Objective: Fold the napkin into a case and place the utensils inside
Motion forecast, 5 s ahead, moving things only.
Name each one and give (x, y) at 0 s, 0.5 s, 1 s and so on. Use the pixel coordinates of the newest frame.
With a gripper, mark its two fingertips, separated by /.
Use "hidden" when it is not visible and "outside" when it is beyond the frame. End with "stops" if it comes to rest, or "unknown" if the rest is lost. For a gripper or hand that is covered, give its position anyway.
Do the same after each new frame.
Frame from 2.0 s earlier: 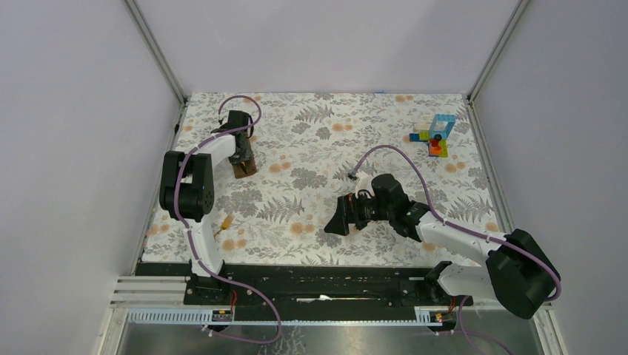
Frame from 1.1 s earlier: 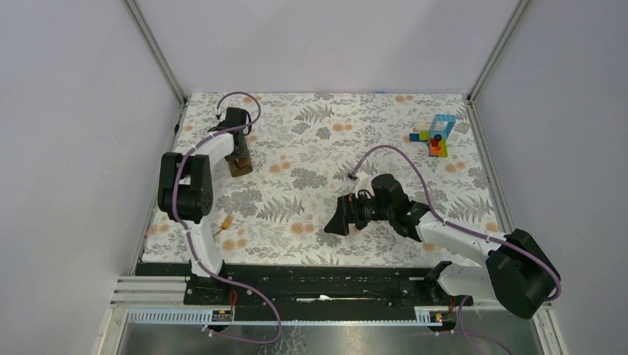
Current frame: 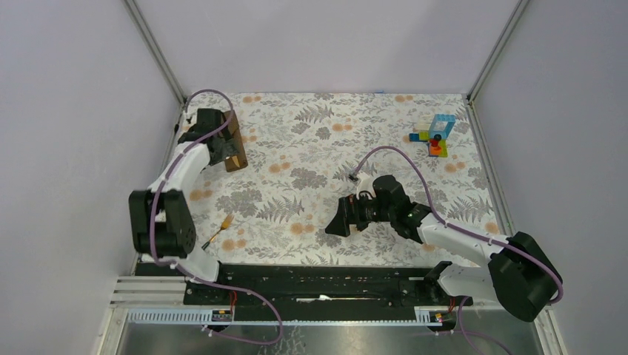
gold fork with dark handle: (211, 238) (211, 238) (211, 238) (211, 238) (217, 227) (234, 198) stops
robot's left gripper: (206, 167)/(231, 156) (220, 229)/(240, 212) (208, 239)/(215, 211) (215, 251)/(213, 231) (222, 230)/(222, 227) (243, 210)/(243, 210) (233, 222)/(248, 206) (237, 222)/(246, 208) (241, 212)/(242, 209) (236, 211)/(236, 211) (229, 190)/(231, 189)

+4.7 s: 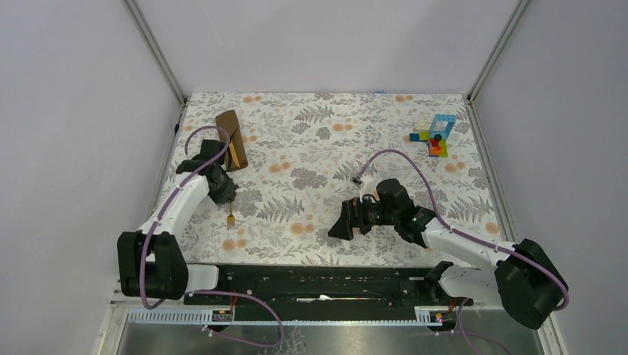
gold fork with dark handle: (230, 199) (231, 198) (232, 198) (233, 188) (234, 178) (234, 169) (233, 160) (233, 153) stops
robot's left gripper: (231, 200)/(231, 200) (223, 194)/(234, 191) (226, 207)/(235, 205) (231, 206)/(231, 206) (227, 193)/(227, 193) (239, 176)/(239, 176) (238, 164)/(238, 164) (233, 161)/(238, 160) (219, 176)/(227, 170) (234, 194)/(233, 183) (231, 183)/(229, 174)

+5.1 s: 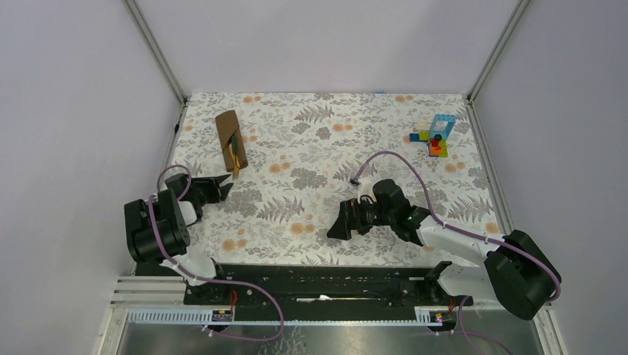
gold fork with dark handle: (233, 153) (233, 153) (232, 151) (232, 145) (232, 142) stops
robot's left gripper: (231, 183)/(229, 175) (233, 181)/(232, 177) (235, 176)/(234, 176) (233, 166)/(233, 166) (234, 162)/(234, 162) (238, 157)/(238, 157) (239, 155)/(239, 155) (239, 154)/(239, 152) (239, 156)/(237, 151) (236, 160)/(233, 152) (239, 78)/(261, 74)
robot's right gripper: (328, 234)/(342, 227) (328, 234)/(342, 227) (328, 234)/(342, 227) (327, 234)/(342, 227) (328, 234)/(342, 227) (328, 234)/(342, 228) (328, 235)/(343, 228) (328, 235)/(343, 229) (328, 235)/(343, 229) (330, 231)/(346, 224) (360, 161)/(389, 151)

